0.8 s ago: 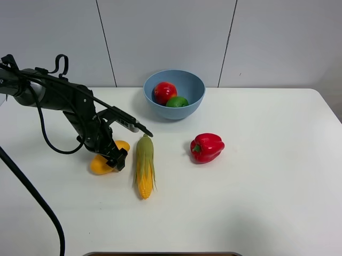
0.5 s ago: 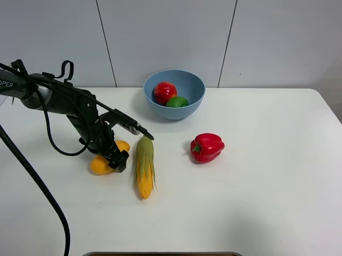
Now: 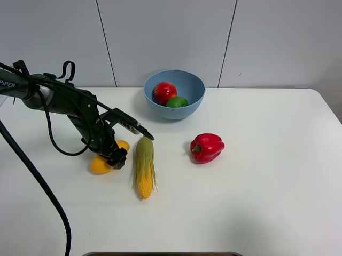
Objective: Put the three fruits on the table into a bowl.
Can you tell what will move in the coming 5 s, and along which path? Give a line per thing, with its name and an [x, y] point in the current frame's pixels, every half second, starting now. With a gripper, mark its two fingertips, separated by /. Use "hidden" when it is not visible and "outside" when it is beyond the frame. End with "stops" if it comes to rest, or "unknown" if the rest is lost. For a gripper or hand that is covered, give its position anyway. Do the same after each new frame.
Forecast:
yellow mango: [109, 157] [108, 156] [103, 137] [99, 92] [117, 51] [142, 42] [157, 50] [162, 69] [163, 79] [165, 87] [165, 90]
black robot gripper: [117, 168]/[102, 154] [116, 166]/[101, 152] [112, 147]/[97, 134] [110, 104]/[92, 91] [125, 67]/[108, 55] [150, 58]/[134, 47] [166, 65]/[150, 54] [171, 82]/[155, 71] [172, 90]/[157, 79] [174, 95]/[158, 83] [175, 88]/[157, 77]

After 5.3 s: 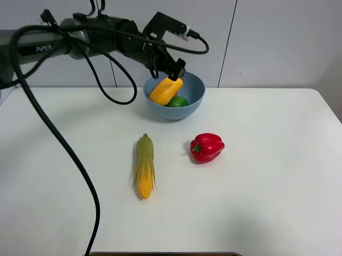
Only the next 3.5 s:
black robot gripper: [174, 80]/[156, 71] [138, 45]/[116, 34] [81, 18]/[58, 8] outside outside outside outside outside

